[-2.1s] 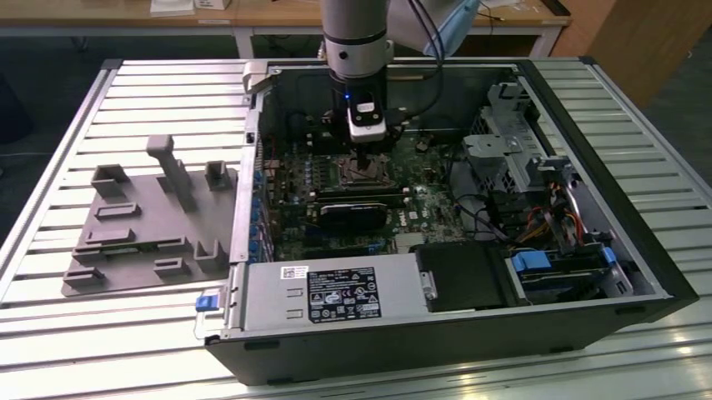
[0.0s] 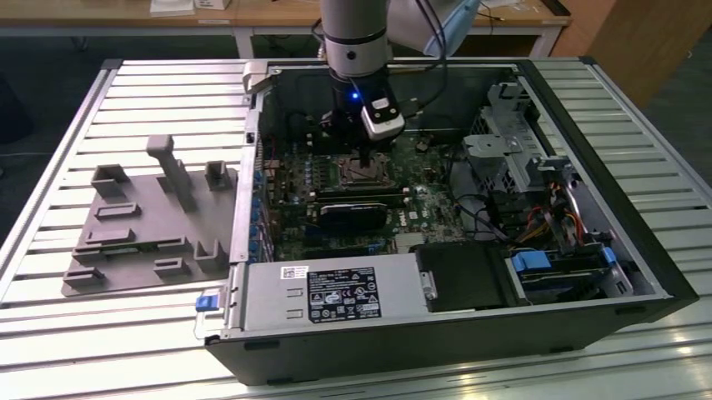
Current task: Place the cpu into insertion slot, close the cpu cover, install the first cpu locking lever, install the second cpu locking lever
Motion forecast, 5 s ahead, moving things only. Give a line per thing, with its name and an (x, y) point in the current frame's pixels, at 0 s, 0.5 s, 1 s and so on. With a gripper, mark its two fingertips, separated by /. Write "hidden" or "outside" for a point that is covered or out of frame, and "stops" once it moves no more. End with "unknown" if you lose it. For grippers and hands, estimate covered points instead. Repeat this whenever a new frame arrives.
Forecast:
gripper: (366, 169)/(366, 169) (366, 166)/(366, 166) (367, 162)/(367, 162) (367, 161)/(367, 161) (367, 161)/(367, 161) (367, 161)/(367, 161) (367, 165)/(367, 165) (368, 170)/(368, 170) (369, 175)/(369, 175) (371, 180)/(370, 180) (371, 183)/(371, 183)

